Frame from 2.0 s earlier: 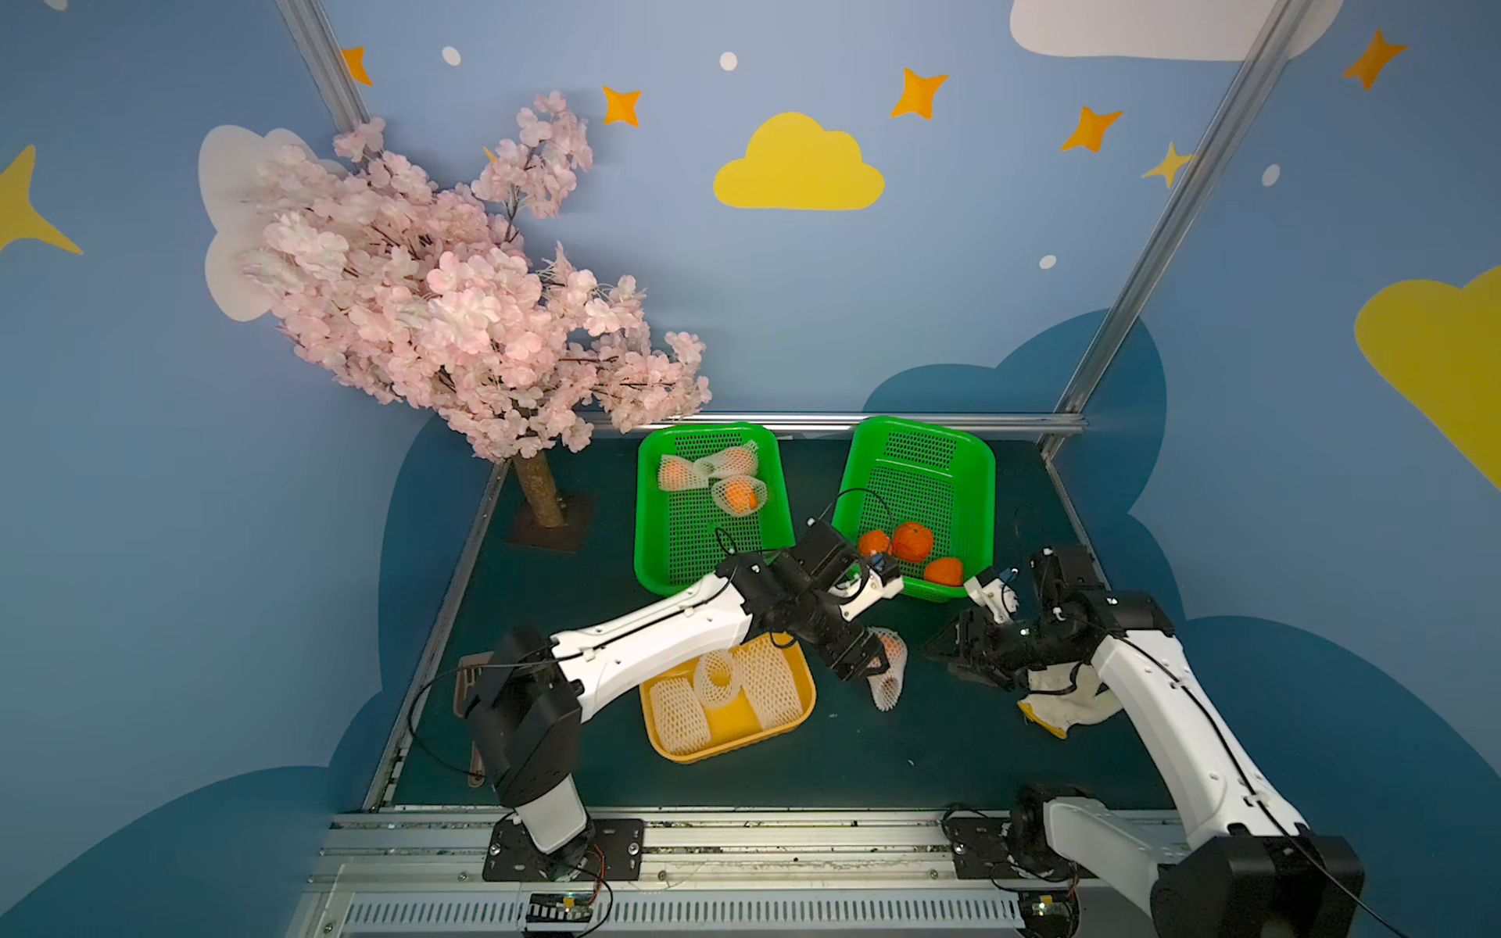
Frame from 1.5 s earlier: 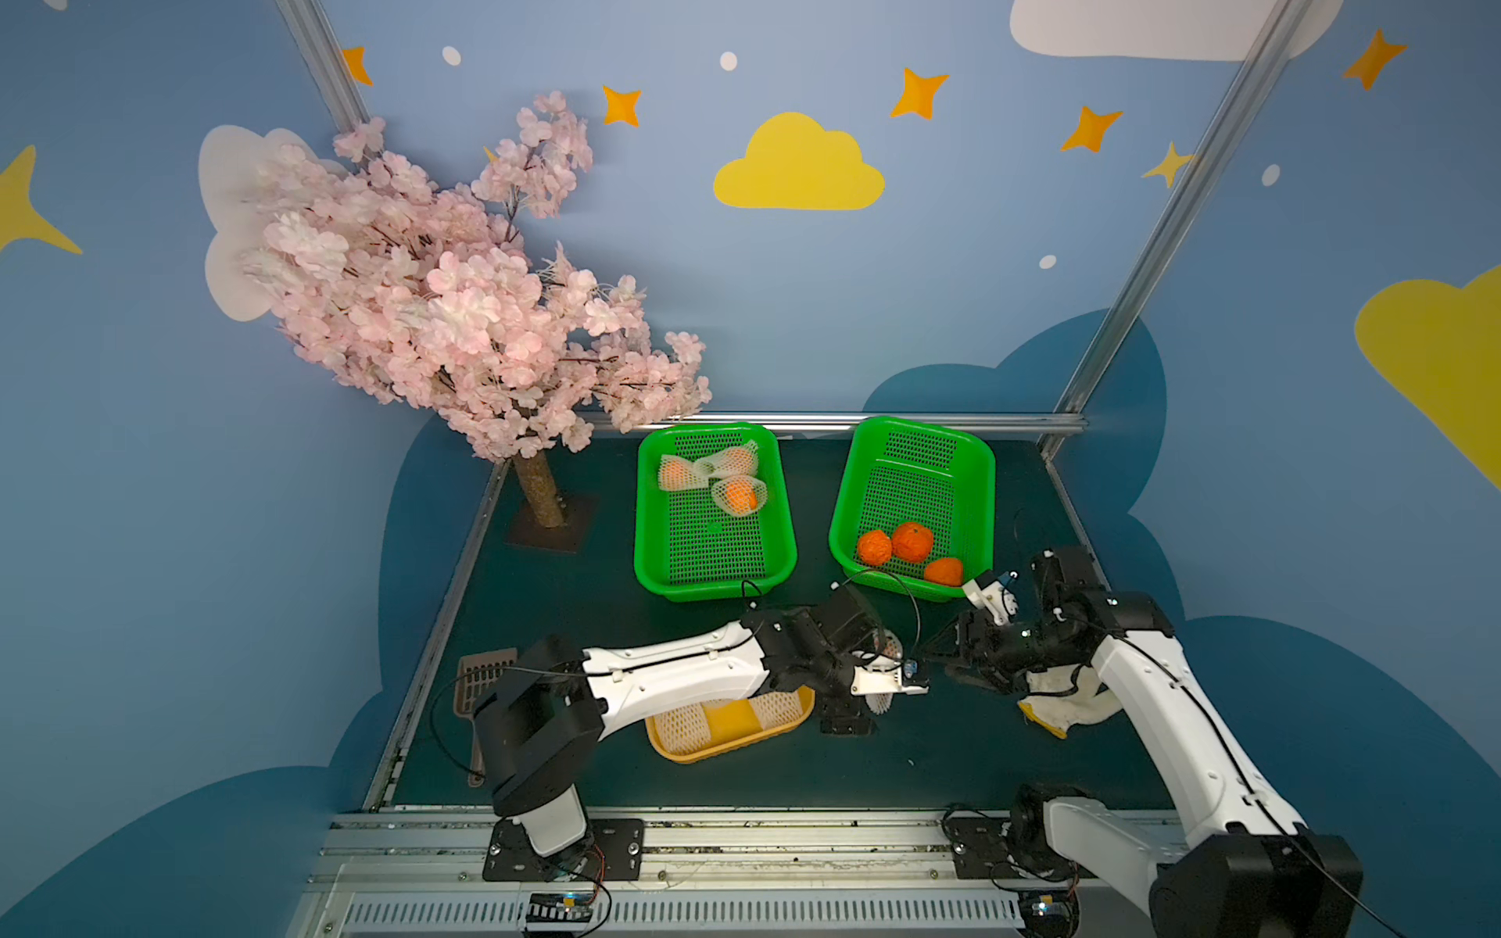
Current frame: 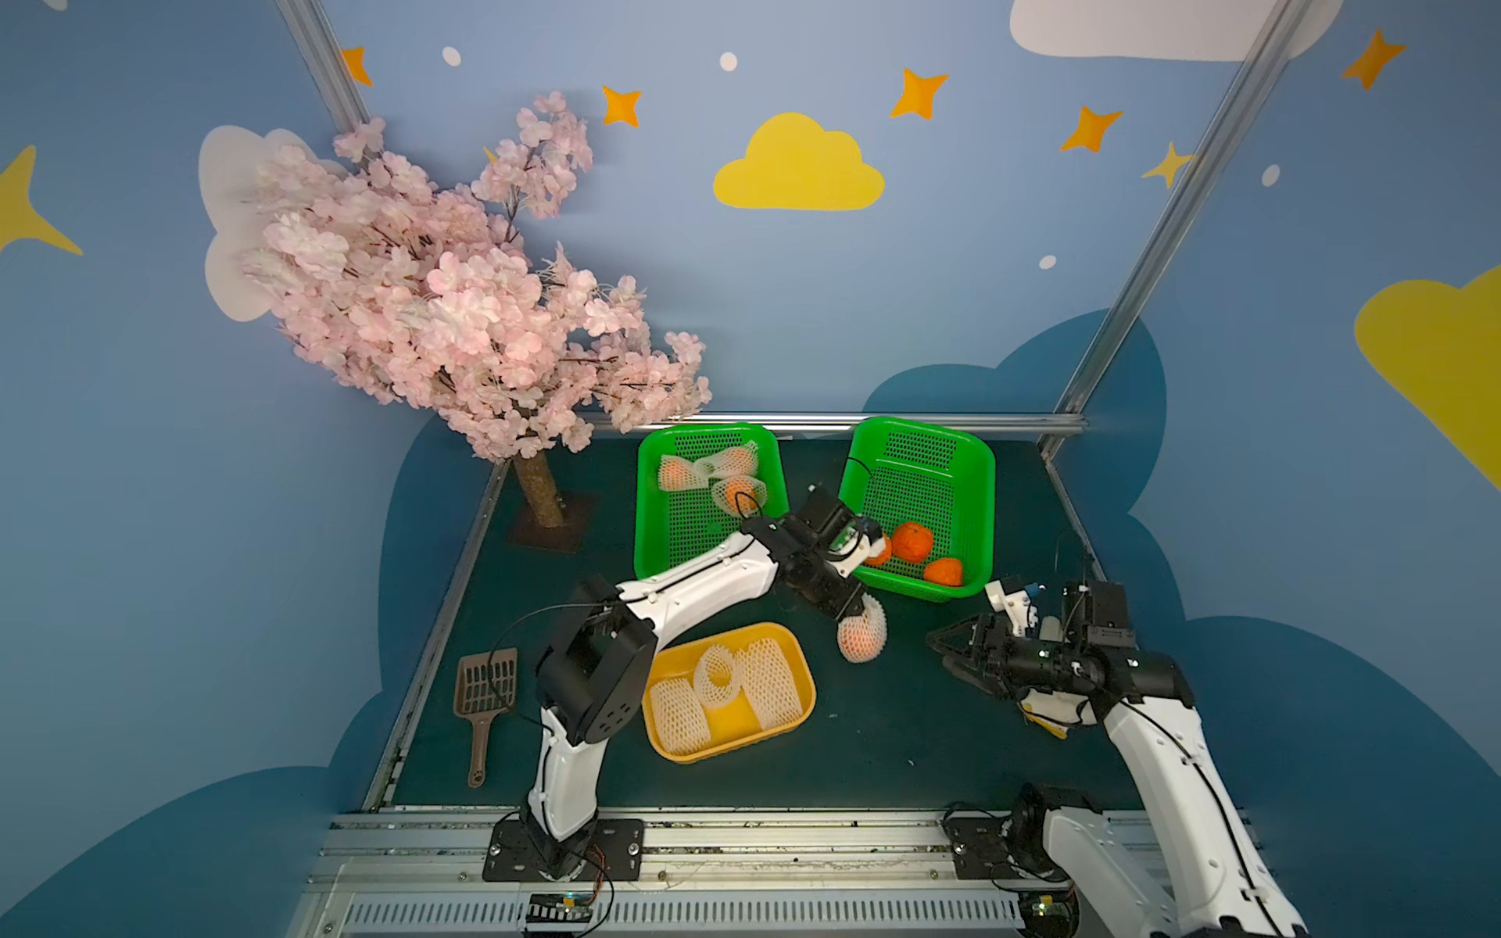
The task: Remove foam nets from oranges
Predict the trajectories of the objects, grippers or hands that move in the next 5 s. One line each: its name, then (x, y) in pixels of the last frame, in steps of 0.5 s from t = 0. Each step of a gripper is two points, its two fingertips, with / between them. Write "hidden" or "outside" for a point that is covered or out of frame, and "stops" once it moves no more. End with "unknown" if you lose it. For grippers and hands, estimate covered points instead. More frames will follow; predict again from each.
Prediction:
orange: (861, 640) (869, 647) (876, 654) (884, 661) (881, 661) (882, 657) (882, 655) (882, 655) (885, 655) (888, 654) (905, 649)
white foam net: (861, 628) (861, 612) (861, 596) (861, 579) (795, 627) (727, 678) (743, 665) (755, 654) stops
robot's left gripper: (859, 609)/(862, 611) (873, 604)/(875, 604) (876, 603)/(879, 602) (849, 560)/(852, 559) (758, 595)/(761, 595) (737, 658)/(740, 658) (729, 643)/(768, 648) (725, 588)/(774, 592) (684, 560)/(738, 563) (668, 561)/(722, 562) (668, 558)/(721, 558)
robot's right gripper: (929, 638)/(944, 660) (912, 671)/(932, 689) (901, 667)/(929, 681) (900, 654)/(927, 665) (908, 632)/(941, 650) (888, 634)/(916, 658) (876, 634)/(905, 658) (869, 657)/(901, 680) (865, 655)/(892, 674) (873, 655)/(896, 669) (882, 683)/(904, 696)

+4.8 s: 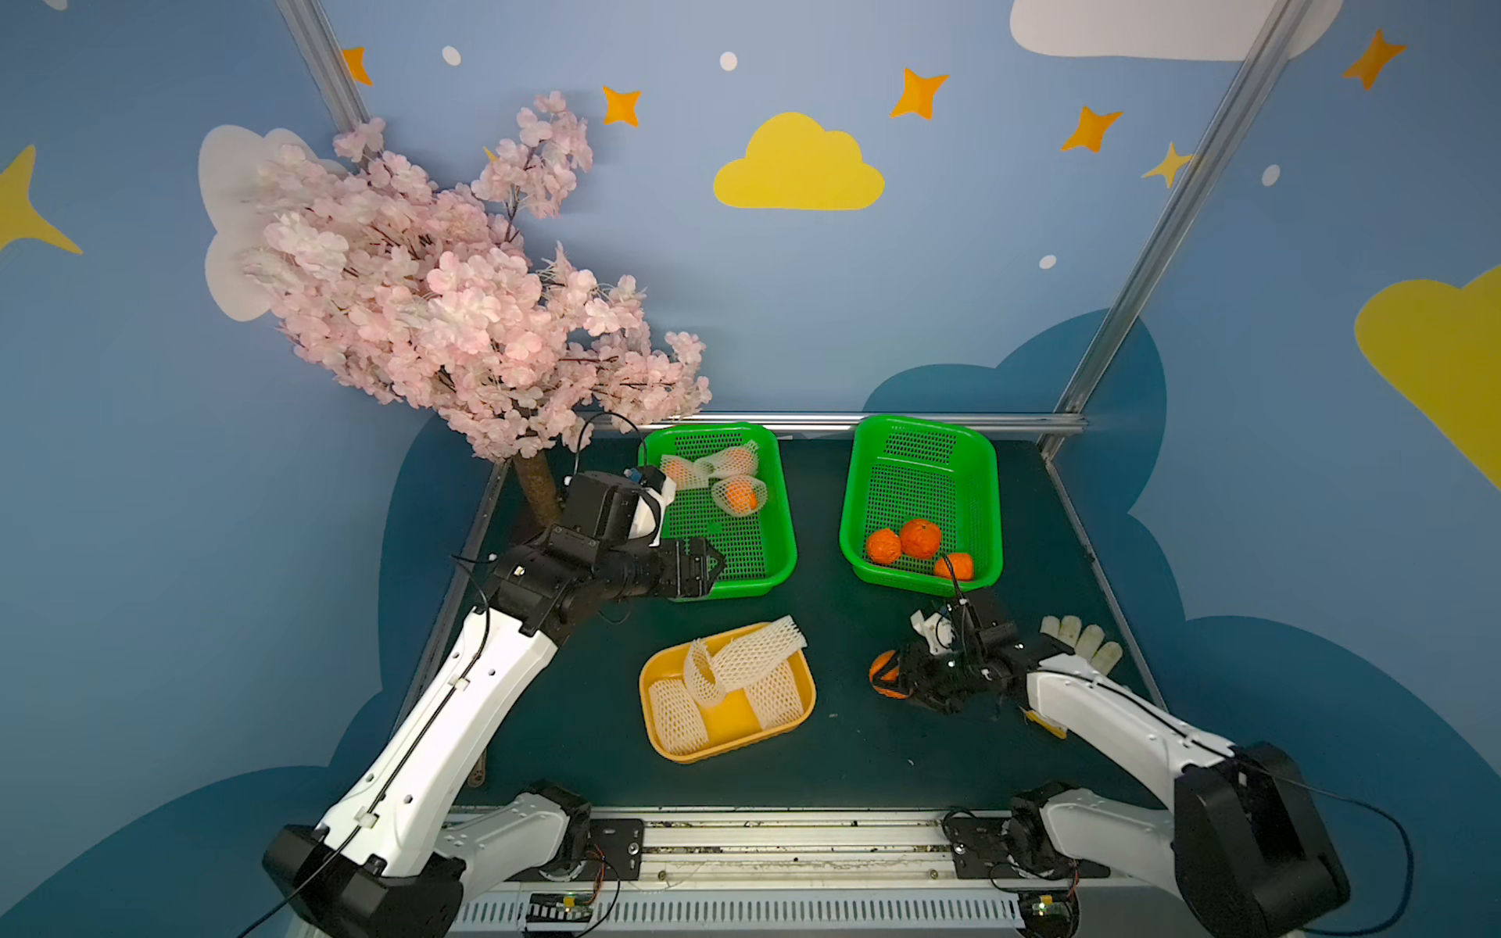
orange: (891, 675) (933, 595) (971, 505) (949, 499) stops
orange: (739, 497) (739, 497) (739, 497) (739, 497) (739, 497) (739, 497) (743, 499) (750, 507) (758, 517) stops
white foam net: (739, 495) (739, 495) (739, 495) (739, 495) (739, 495) (740, 495) (743, 497) (750, 503) (755, 514) stops
robot's left gripper: (667, 561)/(720, 562) (674, 541)/(727, 546) (681, 530)/(735, 536) (695, 539)/(744, 531) (711, 517)/(755, 499) (707, 524)/(746, 495) (720, 507)/(748, 472) (734, 503)/(752, 477) (741, 507)/(754, 491) (744, 531)/(774, 505) (749, 526)/(772, 507)
robot's right gripper: (876, 681)/(899, 693) (912, 606)/(933, 622) (958, 495)/(977, 514) (933, 496)/(956, 513) (938, 501)/(972, 521) (918, 565)/(957, 576) (909, 623)/(948, 631) (914, 636)/(953, 643) (920, 634)/(960, 641) stops

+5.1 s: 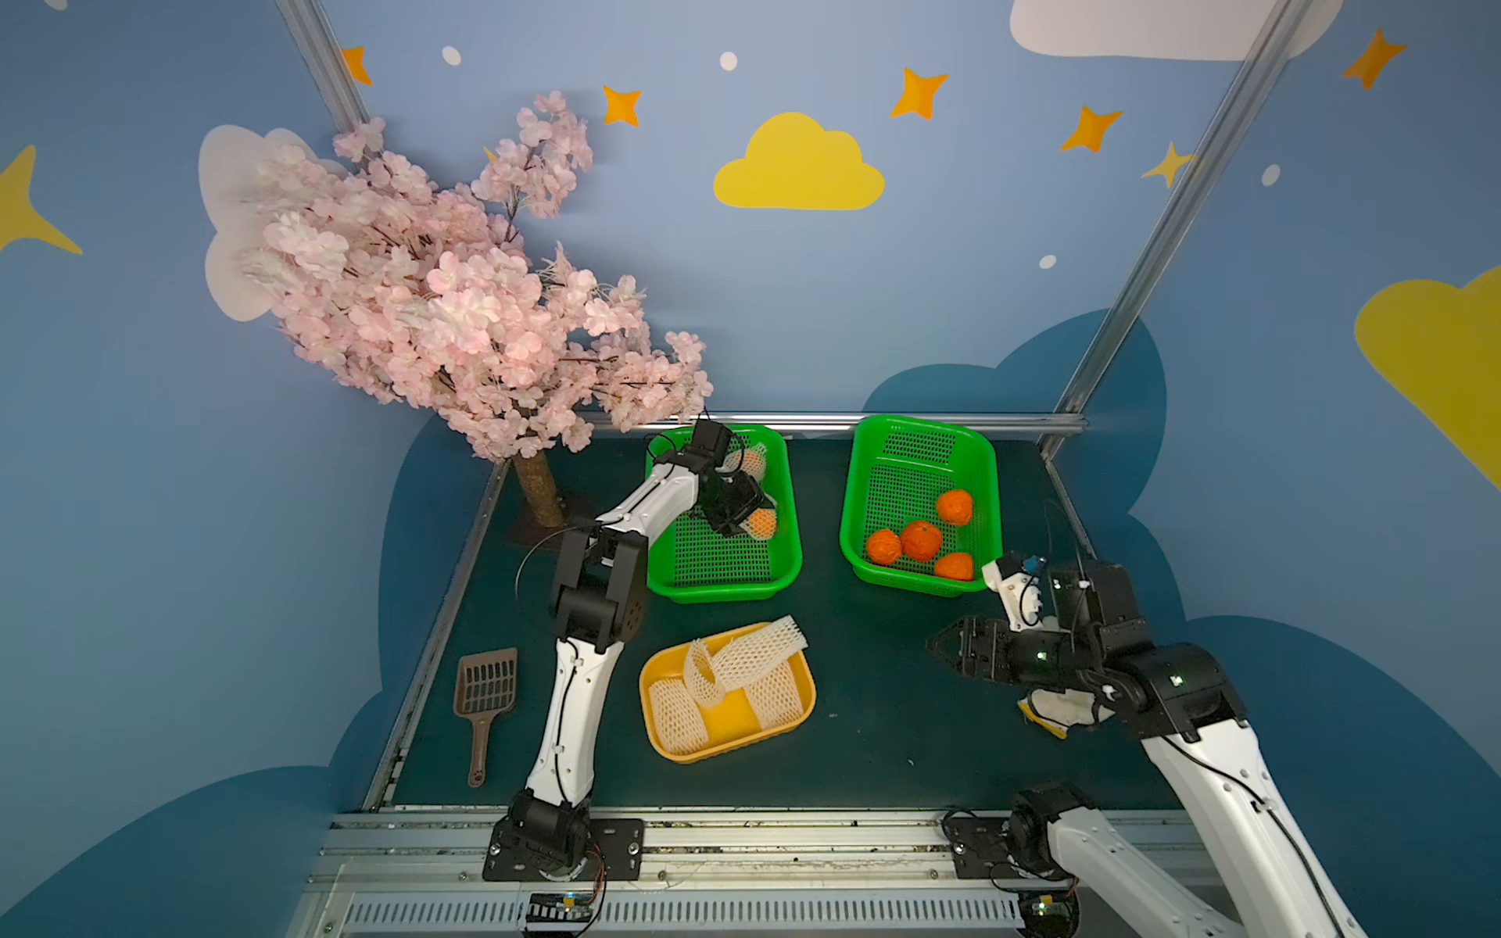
orange: (760, 523) (755, 518) (756, 502) (801, 549) (870, 639) (873, 681) (872, 685) (878, 683) (882, 702) (884, 727) (870, 788)
white foam net: (755, 521) (750, 514) (751, 498) (797, 546) (866, 638) (876, 677) (877, 679) (881, 676) (887, 673) (894, 671) (879, 605)
robot's left gripper: (749, 526)/(770, 507) (746, 524)/(764, 509) (744, 505)/(762, 491) (789, 518)/(810, 509) (862, 644)/(888, 646) (855, 674)/(896, 684) (853, 663)/(893, 669) (869, 662)/(883, 664) (886, 665)/(891, 666) (895, 653)/(899, 655) (871, 591)/(875, 592)
robot's right gripper: (929, 642)/(968, 650) (928, 640)/(967, 649) (927, 636)/(965, 646) (933, 619)/(966, 634) (940, 646)/(974, 665) (934, 677)/(969, 700) (930, 678)/(963, 703) (929, 678)/(961, 702) (924, 671)/(952, 698) (922, 662)/(948, 689) (917, 687)/(944, 713)

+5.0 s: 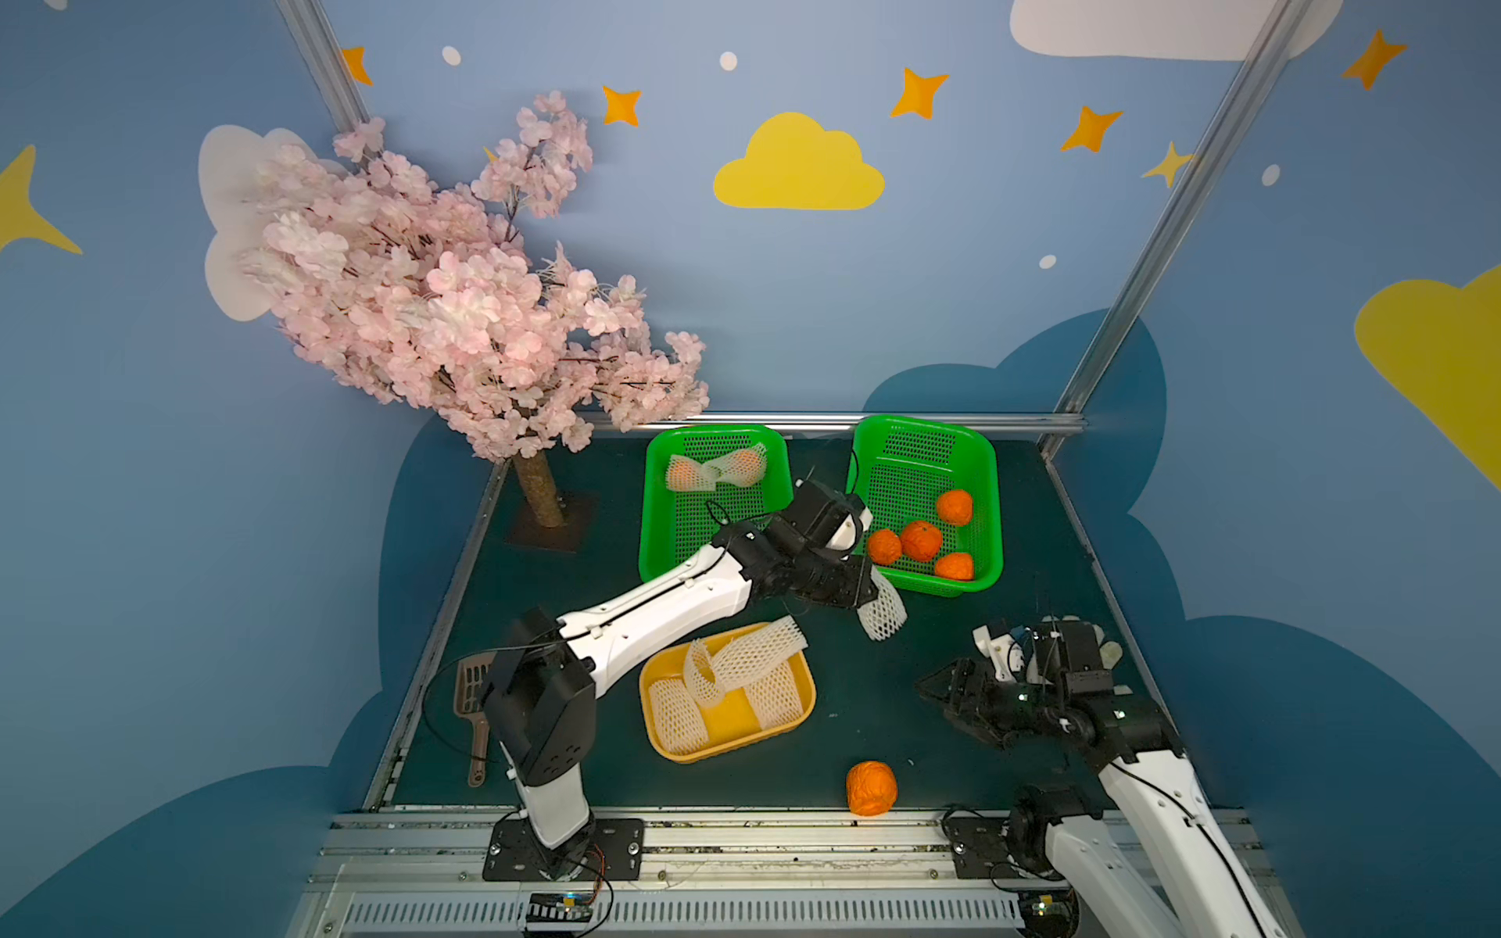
orange: (870, 788) (915, 802) (903, 790) (903, 792) (905, 797) (904, 798) (910, 802) (924, 779) (933, 607) (920, 516) (884, 509)
white foam net: (879, 605) (774, 586) (735, 639) (727, 666) (728, 691) (724, 674) stops
robot's left gripper: (871, 591)/(875, 592) (756, 585)/(761, 585) (705, 640)/(710, 638) (708, 665)/(713, 663) (708, 710)/(720, 705) (701, 643)/(736, 632) (682, 627)/(724, 612) (668, 607)/(711, 595) (660, 560)/(707, 563) (661, 579)/(709, 583) (662, 578)/(713, 574)
robot's right gripper: (917, 687)/(944, 713) (906, 746)/(939, 763) (914, 771)/(955, 783) (912, 781)/(955, 791) (907, 810)/(956, 811) (884, 796)/(932, 796) (891, 795)/(928, 797) (911, 768)/(943, 771) (923, 598)/(952, 606) (915, 492)/(940, 500) (873, 497)/(902, 506)

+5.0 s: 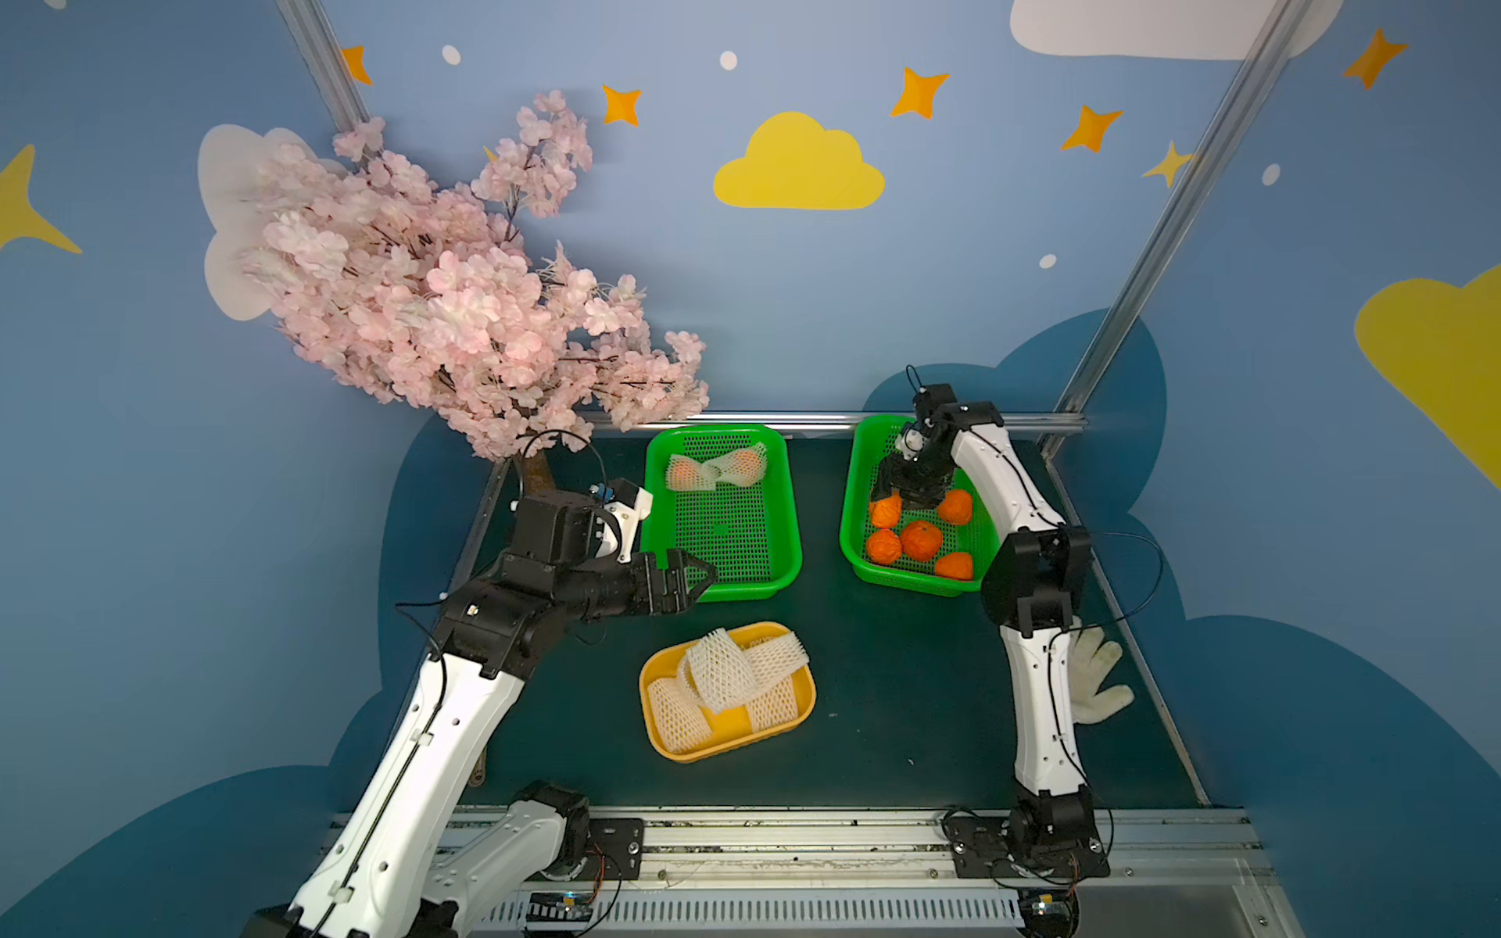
orange in white foam net: (739, 467) (739, 467) (739, 467) (741, 467) (743, 467) (744, 466) (747, 463) (752, 469) (759, 484) (765, 502) (854, 600)
orange in white foam net: (690, 474) (690, 474) (690, 474) hidden hidden hidden hidden hidden hidden hidden (725, 497)
robot's left gripper: (662, 578)/(713, 574) (683, 533)/(732, 515) (679, 507)/(724, 480) (726, 495)/(760, 461) (725, 488)/(751, 451) (731, 483)/(751, 447) (738, 471)/(751, 445) (747, 474)/(758, 453) (749, 479)/(762, 457) (756, 500)/(777, 482) (842, 586)/(872, 583)
robot's right gripper: (873, 497)/(902, 506) (880, 465)/(919, 476) (907, 610)/(948, 610) (912, 647)/(951, 646) (906, 630)/(946, 633) (907, 629)/(946, 635) (910, 630)/(949, 636) (912, 624)/(952, 632) (913, 624)/(952, 633) (914, 629)/(951, 637) (929, 636)/(967, 652)

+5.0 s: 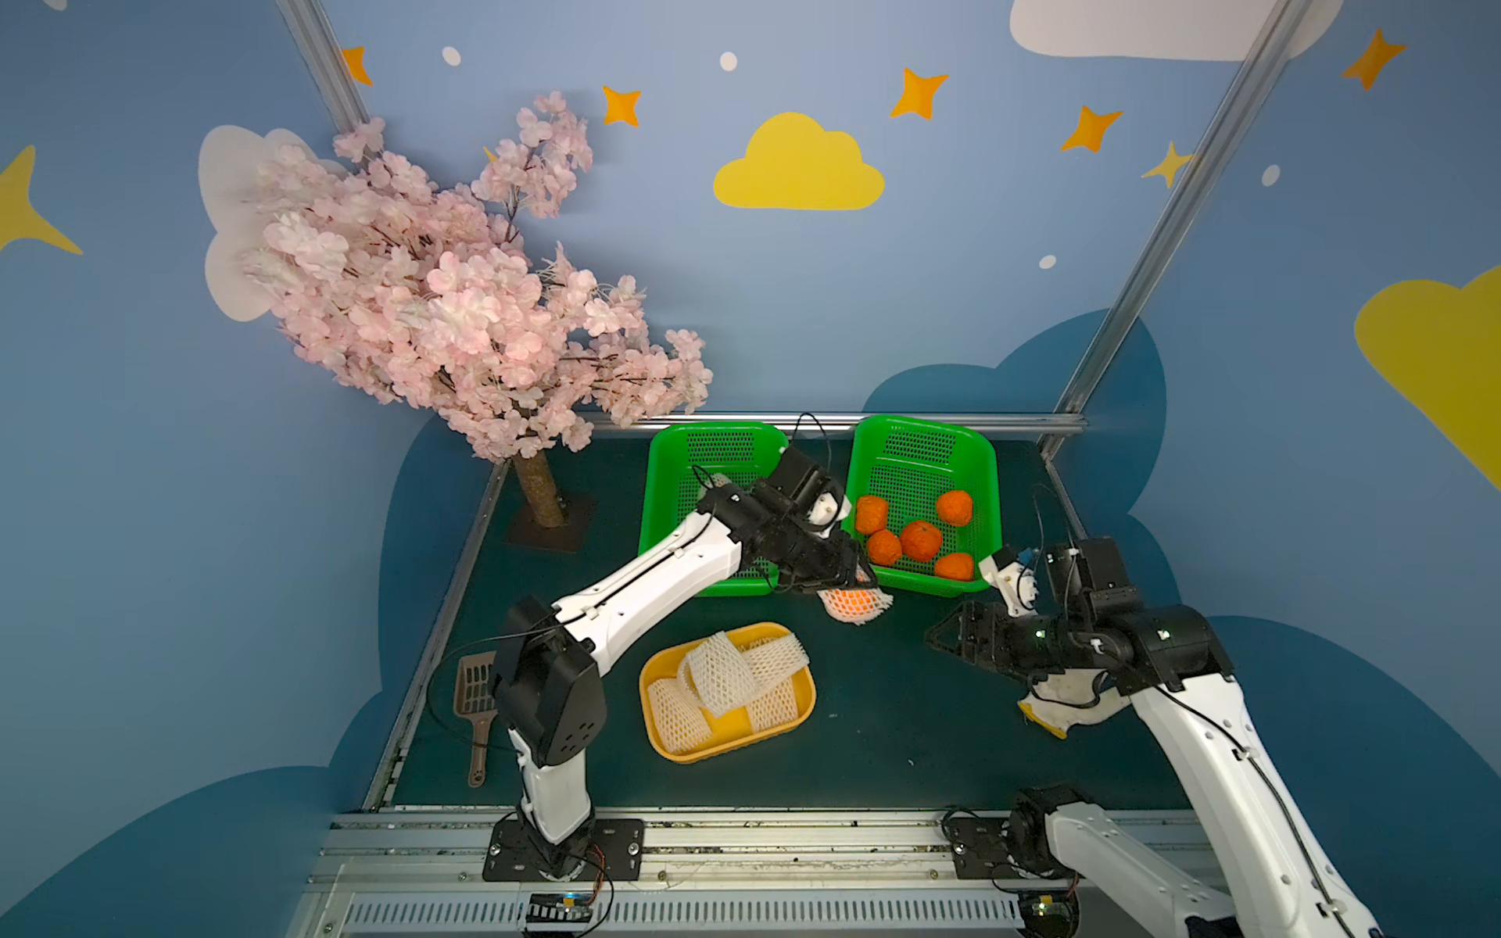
orange in white foam net: (854, 600) (891, 711) (919, 703) (931, 703) (919, 700) (909, 697) stops
robot's left gripper: (842, 586)/(872, 583) (884, 704)/(916, 705) (858, 682)/(911, 677) (864, 655)/(915, 647) (872, 651)/(918, 643) (857, 636)/(896, 628) (848, 623)/(885, 614) (865, 645)/(902, 632) (861, 676)/(904, 663) (871, 684)/(909, 671) (909, 666)/(918, 663)
robot's right gripper: (929, 636)/(967, 652) (933, 662)/(972, 681) (933, 673)/(972, 693) (940, 682)/(981, 707) (923, 664)/(959, 690) (906, 665)/(932, 685) (911, 670)/(912, 671) (914, 664)/(925, 671) (923, 668)/(944, 682) (935, 660)/(963, 678) (939, 661)/(966, 682)

